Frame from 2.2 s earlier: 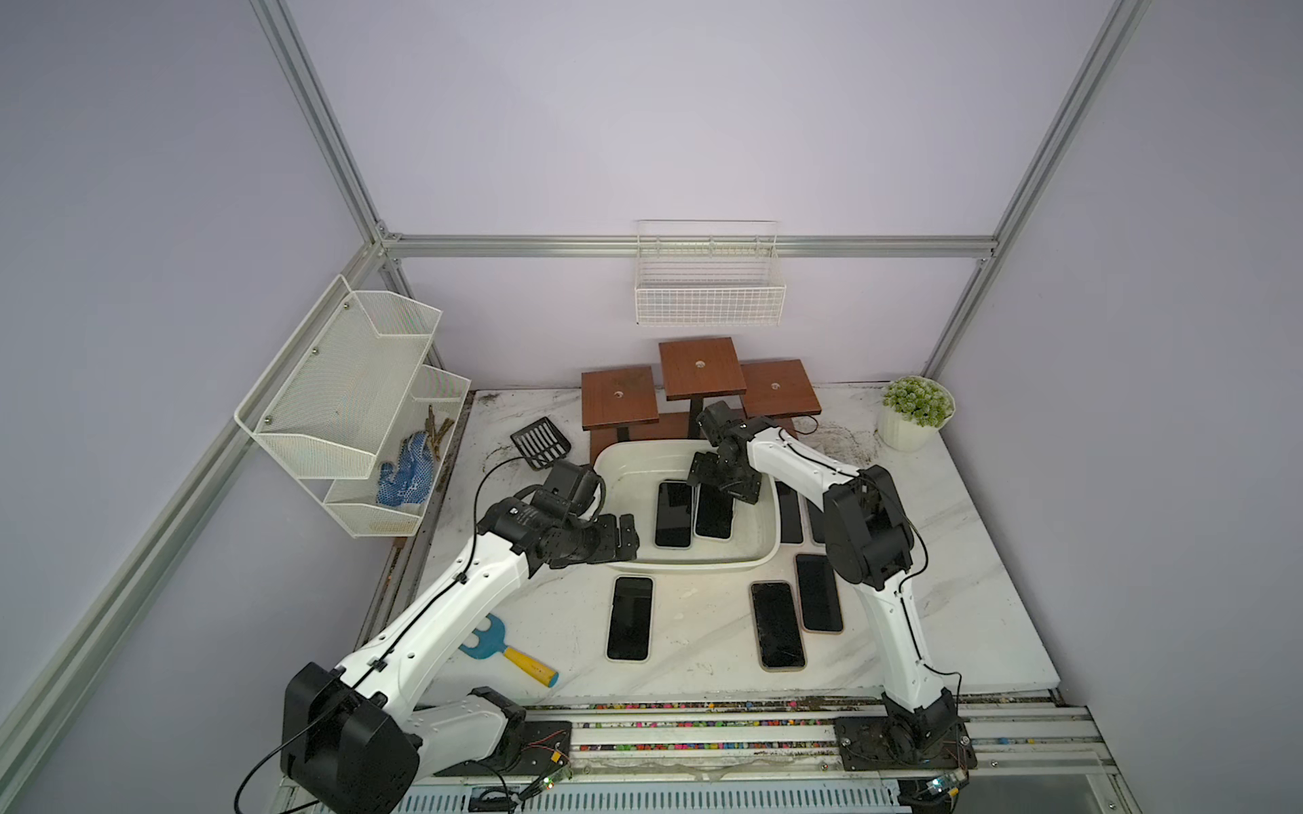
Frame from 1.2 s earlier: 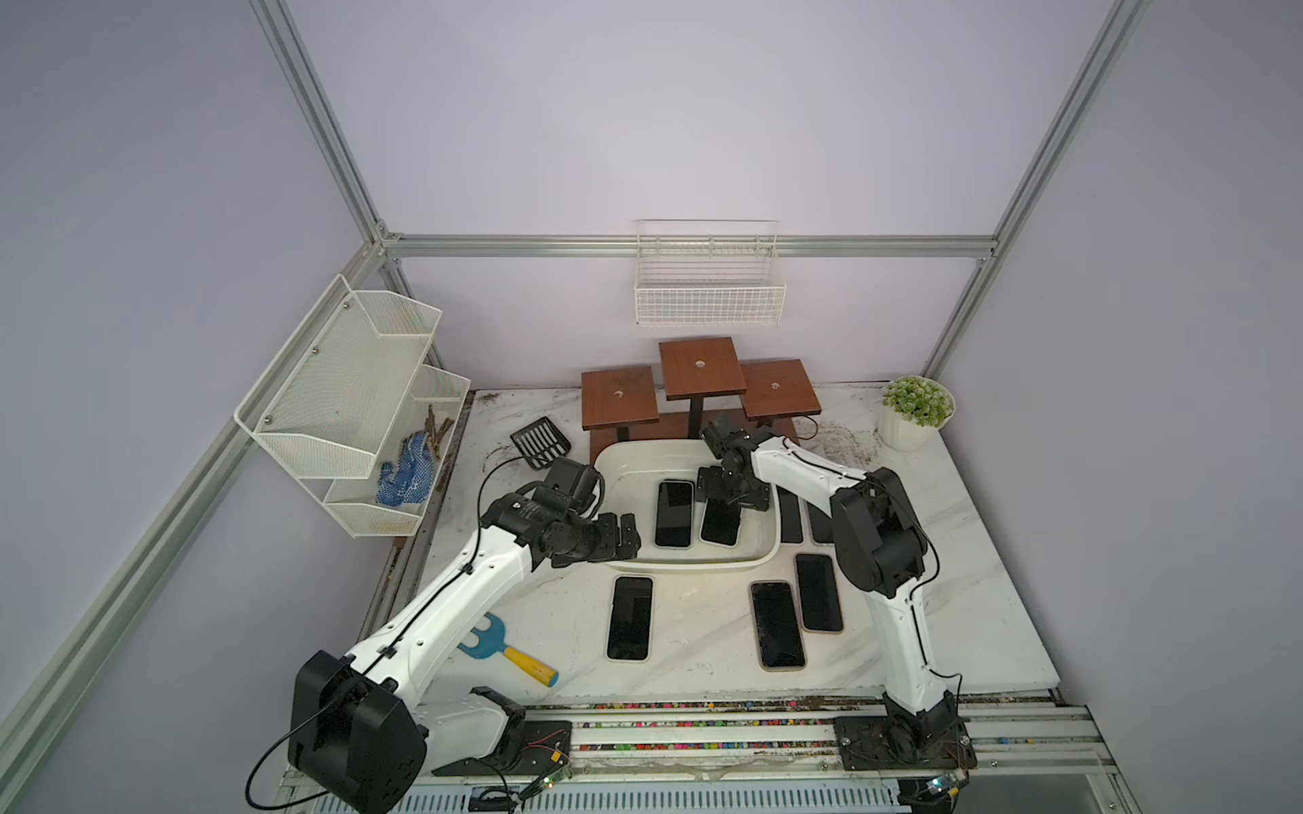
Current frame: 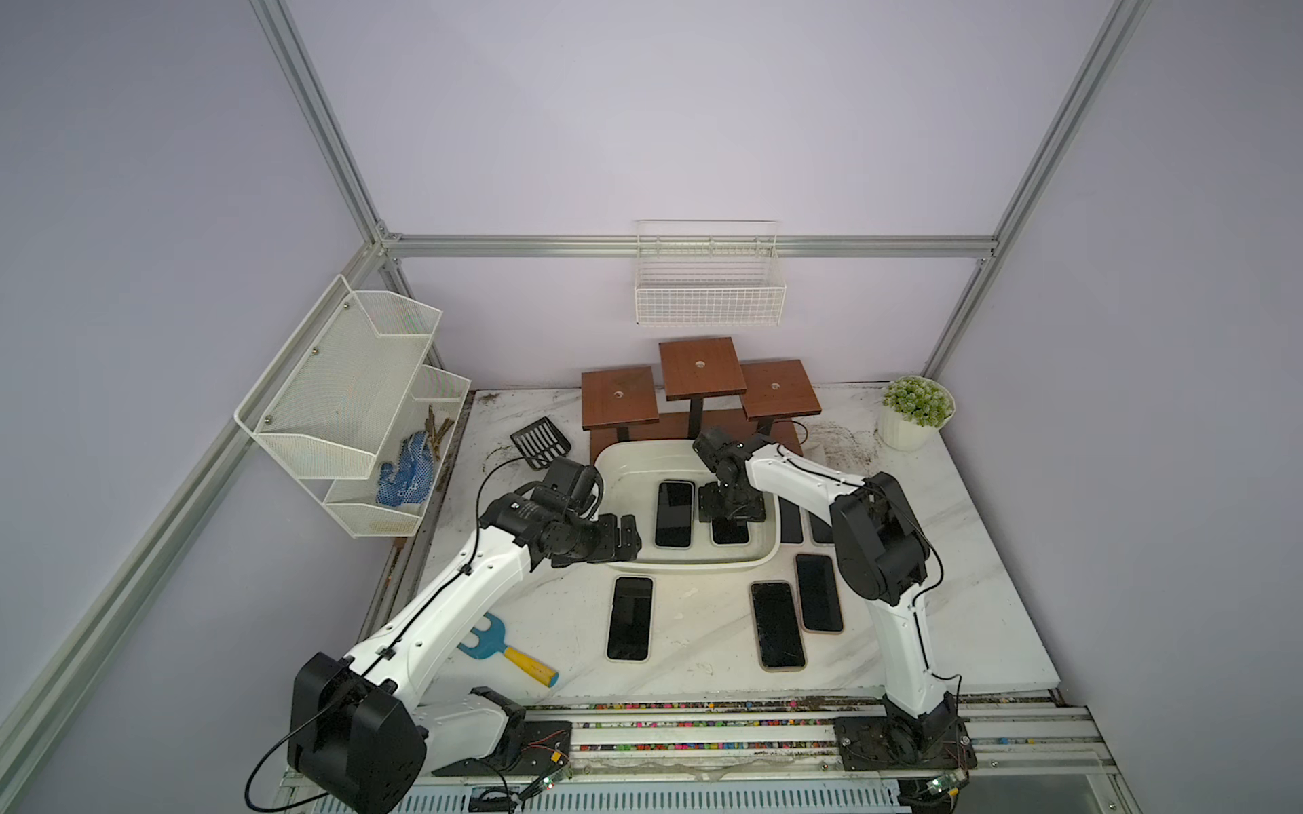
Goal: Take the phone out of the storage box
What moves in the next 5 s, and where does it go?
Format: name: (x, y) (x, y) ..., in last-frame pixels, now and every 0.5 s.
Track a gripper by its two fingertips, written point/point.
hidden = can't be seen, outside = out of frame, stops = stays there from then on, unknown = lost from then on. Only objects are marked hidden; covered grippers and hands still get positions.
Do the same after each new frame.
black smartphone: (729, 511) (733, 480) (808, 503) (878, 554) (888, 546) (896, 529) (905, 541) (893, 541) (847, 564) (781, 615) (736, 634)
robot's left gripper: (589, 551)/(640, 545) (599, 533)/(648, 526) (615, 526)/(663, 518) (619, 525)/(666, 517) (619, 529)/(665, 523) (624, 526)/(669, 520) (621, 526)/(666, 520) (619, 531)/(664, 525) (618, 533)/(663, 527) (613, 535)/(658, 531) (607, 540)/(654, 535)
robot's right gripper: (708, 518)/(746, 518) (711, 484)/(752, 485) (787, 505)/(831, 512) (865, 562)/(907, 586) (859, 534)/(903, 548) (878, 541)/(923, 539) (883, 553)/(926, 549) (874, 561)/(917, 557) (829, 542)/(873, 545) (764, 626)/(810, 628) (691, 639)/(735, 638)

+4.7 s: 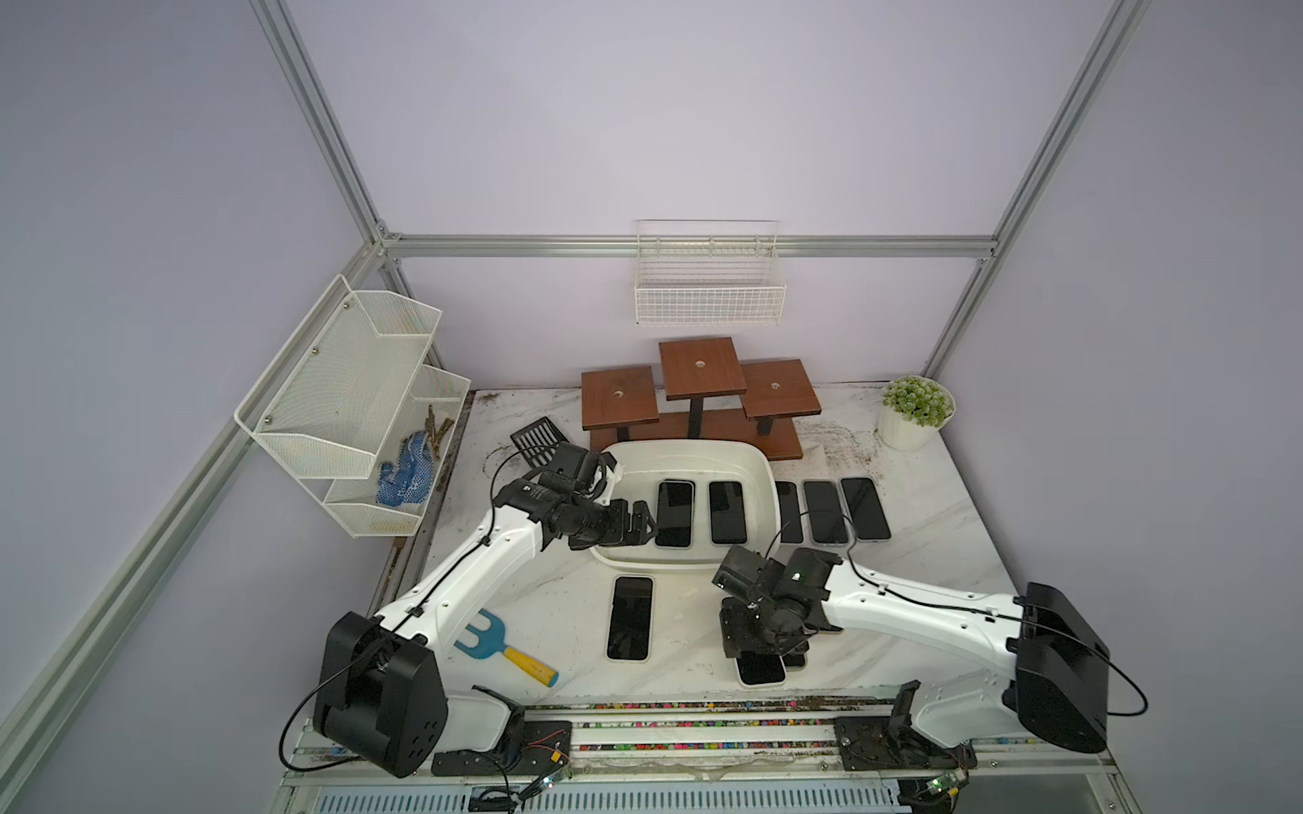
black smartphone: (755, 635) (723, 633) stops
black smartphone: (727, 511) (727, 511) (727, 511) hidden (727, 511) (728, 510) (729, 509) (730, 507) (731, 488) (780, 503) (849, 559)
robot's right gripper: (729, 645)/(774, 644) (689, 640)/(733, 639) (692, 637)/(745, 635) (665, 569)/(723, 565) (705, 497)/(753, 500) (709, 511)/(753, 508) (710, 519)/(754, 516) (710, 519)/(745, 517) (711, 497)/(748, 495) (750, 503)/(791, 501) (839, 574)/(884, 580)

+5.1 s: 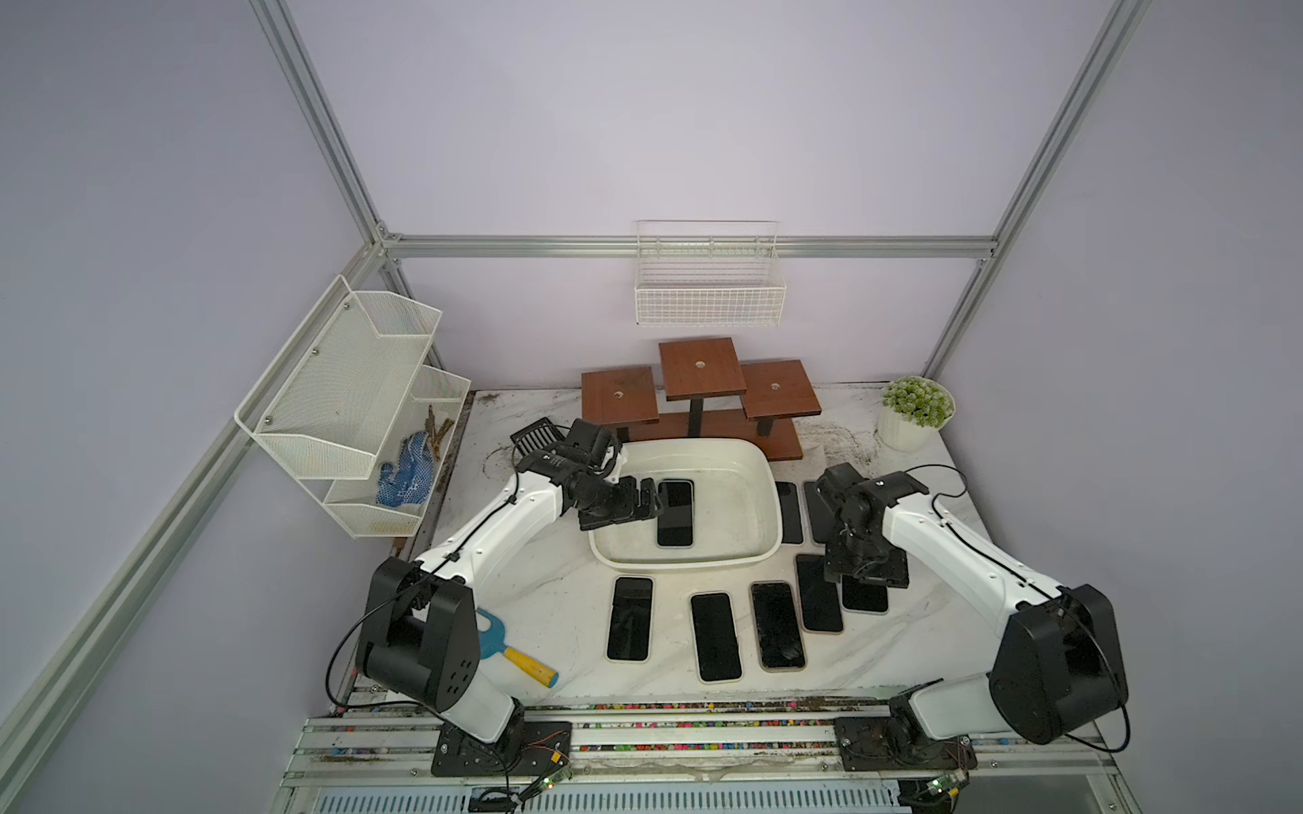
black smartphone: (863, 572) (867, 579) (867, 592) (867, 604) stops
black smartphone: (674, 513) (674, 513) (674, 513) (674, 513) (674, 513) (674, 513) (674, 513) (674, 513) (674, 513) (664, 511) (645, 503)
robot's left gripper: (617, 518)/(662, 509) (615, 518)/(661, 510) (609, 517)/(654, 507) (609, 517)/(654, 507) (614, 503)/(661, 496) (638, 516)/(686, 518) (648, 509)/(695, 513) (653, 512)/(698, 517) (657, 514)/(695, 519) (653, 512)/(688, 519) (622, 501)/(658, 506)
robot's right gripper: (842, 578)/(888, 583) (848, 593)/(893, 594) (841, 606)/(886, 607) (836, 607)/(893, 608) (794, 492)/(848, 506) (774, 459)/(821, 475) (768, 463)/(813, 476) (766, 467)/(812, 477) stops

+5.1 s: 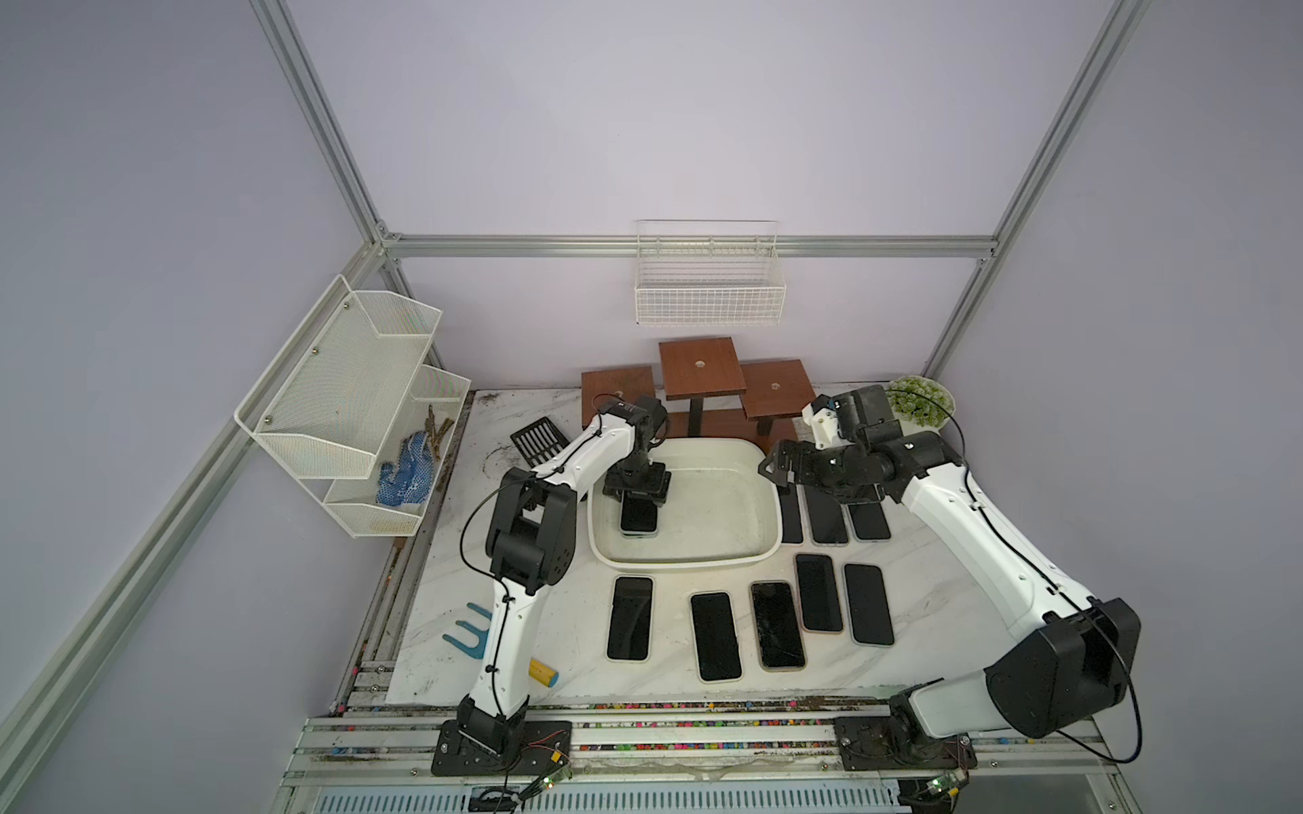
black smartphone: (641, 501) (618, 507) (593, 537) (562, 602) (574, 617) (582, 621) (603, 631) stops
black smartphone: (639, 505) (639, 505) (639, 505) (639, 505) (639, 505) (641, 505) (666, 509) stops
white storage box: (684, 503) (684, 503) (684, 503) (684, 503) (684, 503) (688, 503) (713, 503) stops
black smartphone: (631, 617) (631, 617) (631, 617) (631, 617) (631, 617) (631, 617) (654, 625) stops
robot's left gripper: (625, 499)/(661, 504) (622, 485)/(660, 488) (563, 539)/(606, 538) (541, 602)/(586, 598) (554, 618)/(598, 614) (562, 625)/(604, 625) (582, 635)/(628, 643) (583, 635)/(636, 640) (599, 606)/(653, 605) (578, 608)/(630, 595) (561, 557)/(610, 535)
robot's right gripper: (759, 469)/(803, 480) (755, 467)/(797, 480) (715, 482)/(757, 491) (707, 484)/(749, 491) (710, 486)/(753, 491) (716, 489)/(760, 491) (725, 492)/(770, 492) (724, 498)/(769, 498) (707, 507)/(751, 507) (683, 499)/(727, 496) (649, 517)/(695, 511)

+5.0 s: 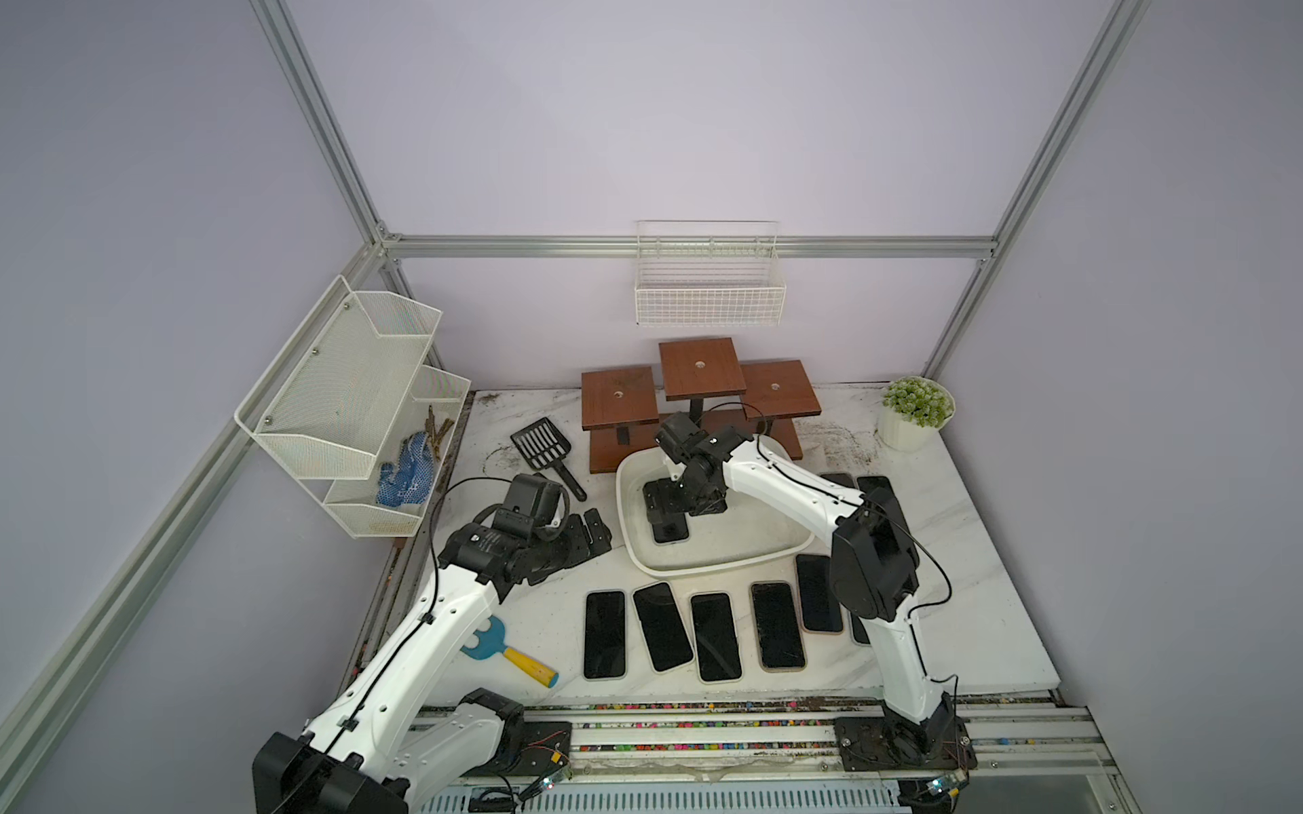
black smartphone: (666, 509) (666, 509) (666, 509) (669, 495) (673, 481) (668, 501) (658, 503) (651, 501) (621, 521) (584, 537) (600, 525)
robot's left gripper: (561, 557)/(610, 535) (560, 557)/(608, 535) (557, 548)/(605, 527) (569, 535)/(615, 514) (602, 506)/(640, 483) (619, 484)/(646, 464) (634, 483)/(649, 470) (645, 477)/(648, 474) (615, 497)/(619, 495) (578, 512)/(583, 509) (596, 504)/(600, 502)
robot's right gripper: (649, 517)/(695, 511) (643, 518)/(688, 510) (642, 523)/(685, 514) (654, 521)/(689, 512) (655, 486)/(693, 477) (648, 514)/(683, 505) (635, 514)/(670, 506) (633, 513)/(670, 506) (685, 455)/(728, 455) (707, 447)/(748, 449) (767, 410)/(807, 416)

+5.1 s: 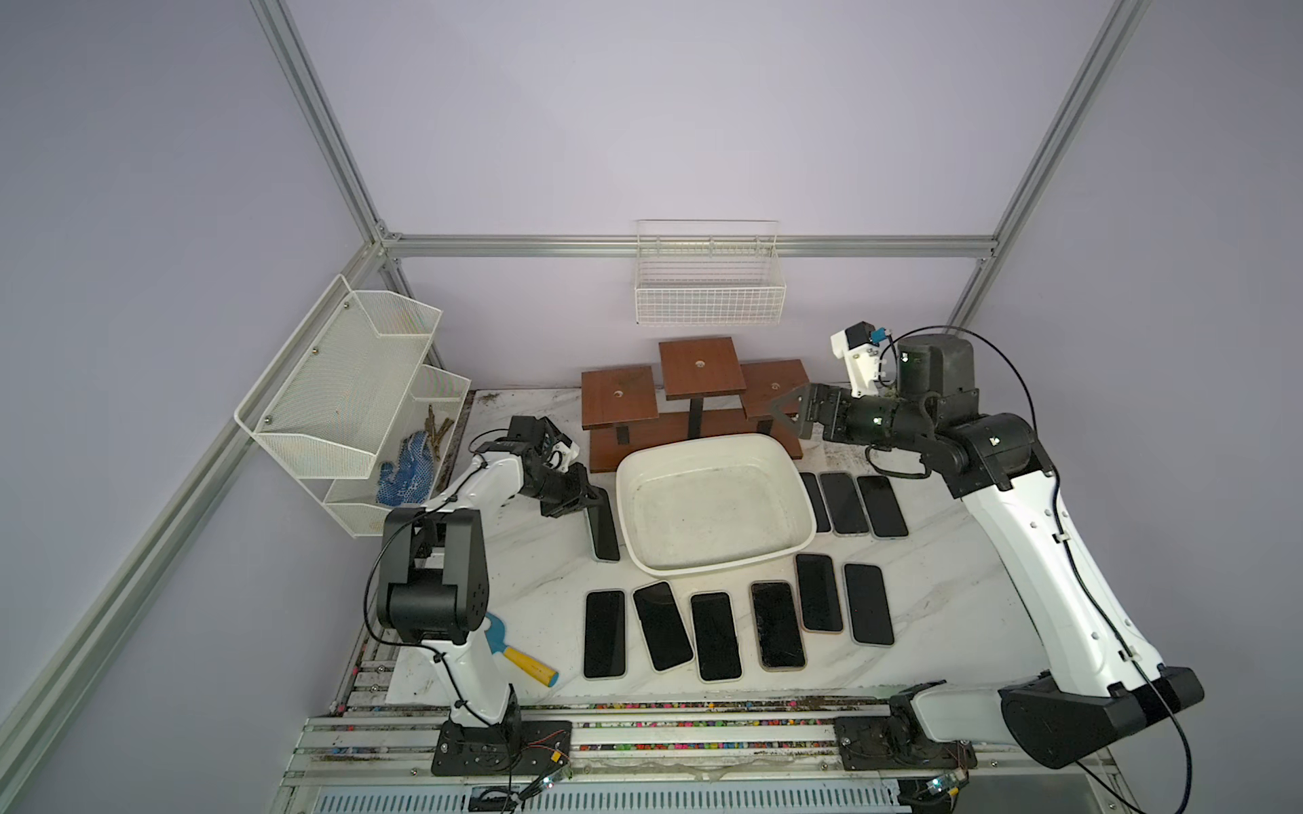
robot's left gripper: (599, 503)/(602, 501) (604, 514)/(607, 512) (603, 516)/(607, 514) (597, 521)/(606, 516) (596, 523)/(610, 515) (579, 521)/(607, 509) (542, 503)/(580, 489) (494, 481)/(542, 456) (469, 489)/(520, 466) (456, 502)/(511, 487) (486, 489)/(537, 484)
robot's right gripper: (770, 406)/(809, 412) (771, 399)/(809, 408) (770, 400)/(807, 410) (767, 398)/(804, 409) (763, 407)/(799, 421) (767, 410)/(803, 423) (768, 408)/(804, 422) (805, 376)/(851, 385) (826, 418)/(876, 427) (834, 481)/(883, 489) (843, 480)/(891, 489)

